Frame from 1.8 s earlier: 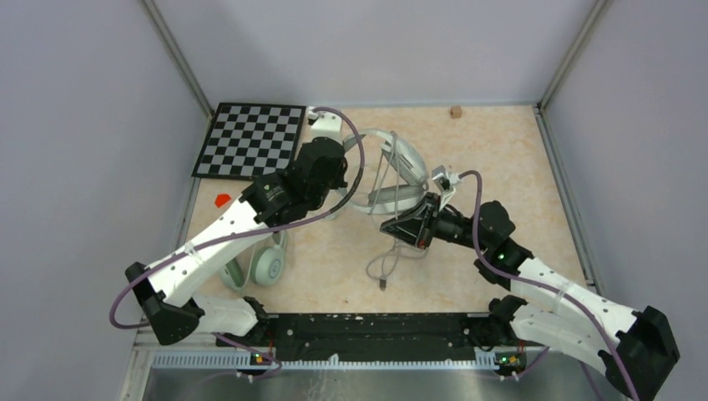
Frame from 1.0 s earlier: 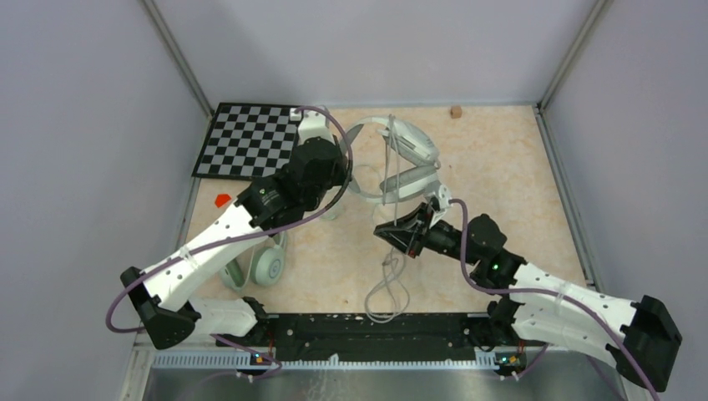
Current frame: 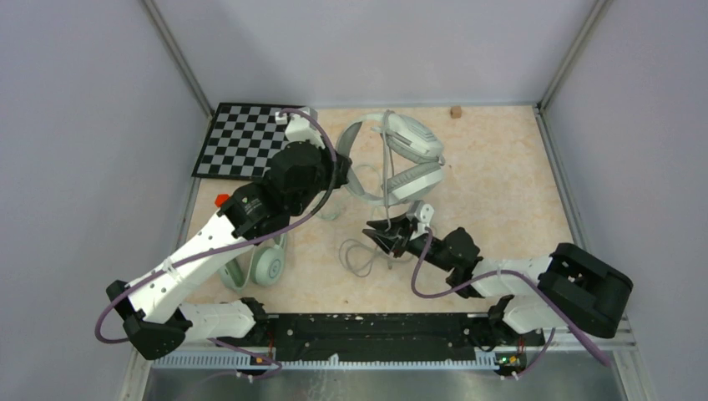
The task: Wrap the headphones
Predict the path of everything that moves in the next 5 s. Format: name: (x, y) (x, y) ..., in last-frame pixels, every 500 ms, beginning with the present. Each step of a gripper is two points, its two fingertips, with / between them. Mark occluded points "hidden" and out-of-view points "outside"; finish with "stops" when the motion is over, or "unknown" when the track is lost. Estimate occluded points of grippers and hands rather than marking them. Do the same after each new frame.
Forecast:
white headphones with grey cable: (396, 158) (401, 170) (409, 213) (399, 232) (382, 235) (367, 221) (361, 220) (361, 221) (362, 223) (366, 211) (371, 196)
robot's left gripper: (349, 160)/(349, 160) (351, 161)/(351, 161) (372, 182)/(372, 182) (372, 195)/(372, 195) (354, 198)/(354, 198) (339, 174)/(339, 174) (337, 171)/(337, 171) (340, 178)/(340, 178) (338, 174)/(338, 174) (334, 169)/(334, 169) (325, 165)/(325, 165)
robot's right gripper: (363, 229)/(366, 223) (380, 215)/(381, 215) (402, 204)/(403, 203) (416, 194)/(417, 193) (432, 184)/(435, 183) (413, 200)/(413, 200) (406, 208)/(407, 207) (411, 205)/(411, 205) (400, 216)/(400, 215) (385, 221)/(385, 220) (380, 223)/(380, 222)

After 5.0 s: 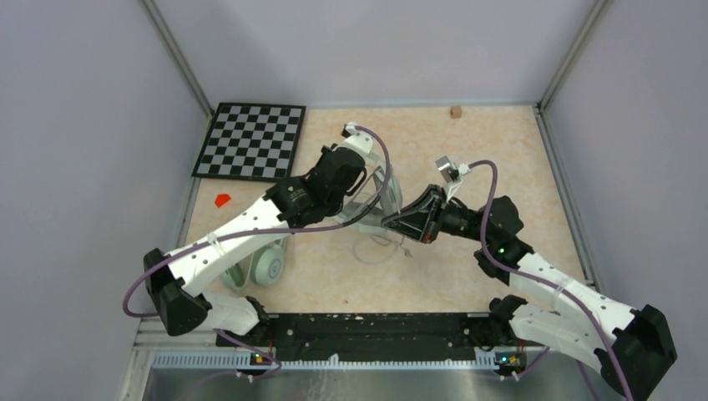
white headphones with grey cable: (371, 197) (381, 181) (387, 170) (391, 158) (392, 154) (393, 153) (397, 153) (397, 152) (397, 152) (397, 152) (400, 157)
robot's left gripper: (325, 166)/(325, 166) (331, 166)/(331, 166) (334, 160)/(334, 160) (338, 153)/(338, 153) (338, 151)/(338, 151) (340, 150)/(340, 150) (346, 151)/(346, 151) stops
robot's right gripper: (381, 223)/(381, 221) (370, 227)/(370, 225) (369, 221)/(370, 219) (371, 217)/(372, 215) (370, 217)/(373, 213) (376, 221)/(381, 216) (380, 222)/(384, 218) (374, 230)/(380, 220) (370, 220)/(380, 206) (378, 228)/(386, 213) (387, 235)/(396, 217)

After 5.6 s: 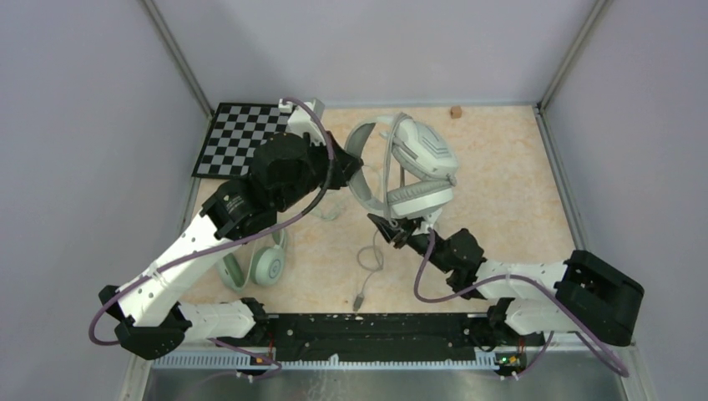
white headphones with grey cable: (407, 167) (404, 213) (387, 229) (369, 234) (361, 232) (360, 230) (359, 228) (359, 225) (364, 212) (375, 190) (383, 177)
robot's left gripper: (361, 161)/(361, 161) (380, 189)/(380, 189) (362, 187)/(362, 187) (362, 193)/(362, 193) (350, 185)/(350, 185) (346, 183)/(346, 183) (345, 183)/(345, 183) (341, 180)/(341, 180) (335, 172)/(335, 172) (329, 166)/(329, 166) (333, 162)/(333, 162)
robot's right gripper: (369, 211)/(373, 206) (401, 187)/(402, 186) (412, 193)/(413, 193) (408, 210)/(409, 209) (406, 220)/(406, 220) (403, 223)/(404, 222) (403, 224)/(403, 224) (394, 232)/(394, 231) (384, 230)/(384, 229) (379, 227)/(379, 225) (375, 218)/(376, 216)

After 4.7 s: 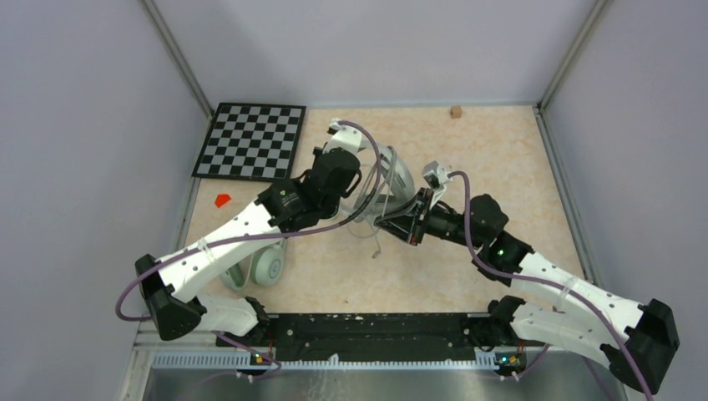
white headphones with grey cable: (378, 184) (385, 174) (388, 169) (392, 163) (395, 158) (385, 142) (396, 169) (402, 220) (387, 243) (386, 252) (384, 260)
robot's left gripper: (330, 165)/(330, 165) (336, 160)/(336, 160) (338, 155)/(338, 155) (339, 151)/(339, 151) (342, 151)/(342, 151) (330, 131)/(330, 131) (350, 152)/(350, 152) (376, 194)/(376, 194) (359, 196)/(359, 196) (367, 206)/(367, 206) (372, 225)/(372, 225)
robot's right gripper: (374, 221)/(375, 219) (372, 220)/(374, 218) (372, 224)/(375, 219) (369, 228)/(372, 223) (375, 229)/(375, 228) (384, 231)/(385, 230) (399, 211)/(400, 210) (408, 203)/(408, 203) (411, 219)/(412, 219) (419, 240)/(419, 240) (419, 265)/(420, 265)

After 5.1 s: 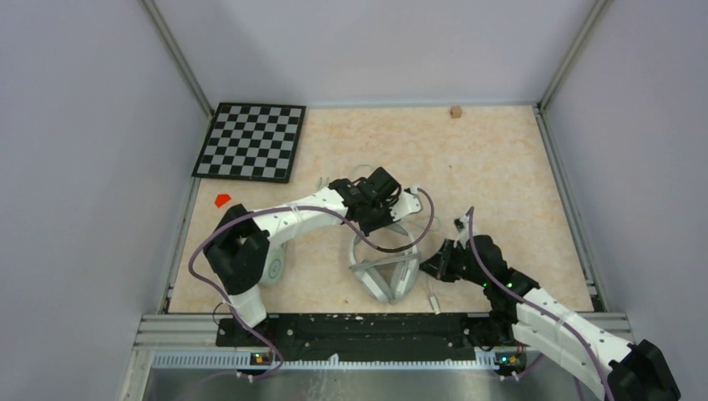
white headphones with grey cable: (384, 263) (383, 265) (381, 267) (381, 268) (381, 267) (381, 266) (381, 266) (384, 267) (391, 267) (422, 260) (457, 246)
robot's left gripper: (373, 227)/(373, 227) (368, 231)/(368, 231) (367, 230)/(370, 240) (376, 230)/(380, 245) (384, 214)/(392, 232) (347, 211)/(366, 227) (334, 228)/(353, 236) (341, 239)/(358, 247) (361, 251)/(364, 252) (392, 243)/(393, 244) (431, 223)/(432, 224)
robot's right gripper: (420, 266)/(421, 266) (427, 267)/(430, 268) (432, 262)/(435, 263) (434, 257)/(439, 260) (442, 270)/(447, 280) (438, 276)/(442, 286) (450, 266)/(452, 274) (455, 264)/(456, 268) (466, 260)/(466, 262) (496, 268)/(496, 270) (526, 251)/(526, 253)

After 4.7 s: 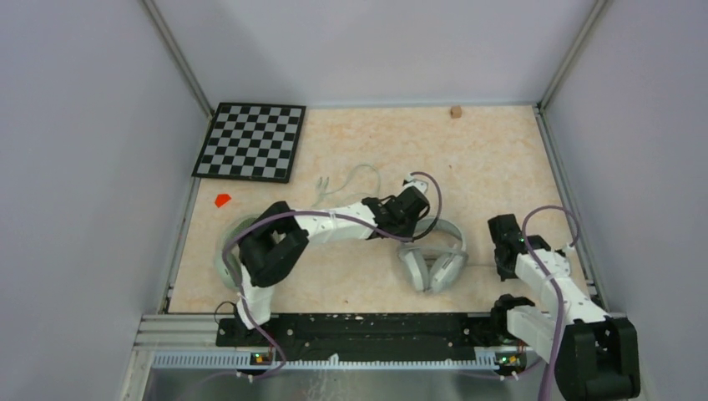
white headphones with grey cable: (433, 257) (464, 243) (474, 240) stops
robot's left gripper: (407, 235)/(408, 235) (441, 220)/(442, 220) (448, 216)/(454, 218) (446, 207)/(464, 216) (410, 186)/(439, 199) (330, 185)/(360, 192) (274, 197)/(305, 191) (211, 219)/(237, 200) (233, 214)/(263, 211) (233, 209)/(259, 212) (236, 214)/(260, 219)
robot's right gripper: (509, 268)/(509, 269) (534, 249)/(535, 251) (542, 241)/(543, 242) (537, 227)/(540, 233) (533, 205)/(540, 213) (434, 196)/(439, 197) (430, 224)/(434, 225) (439, 224)/(443, 225) (425, 206)/(431, 207) stops

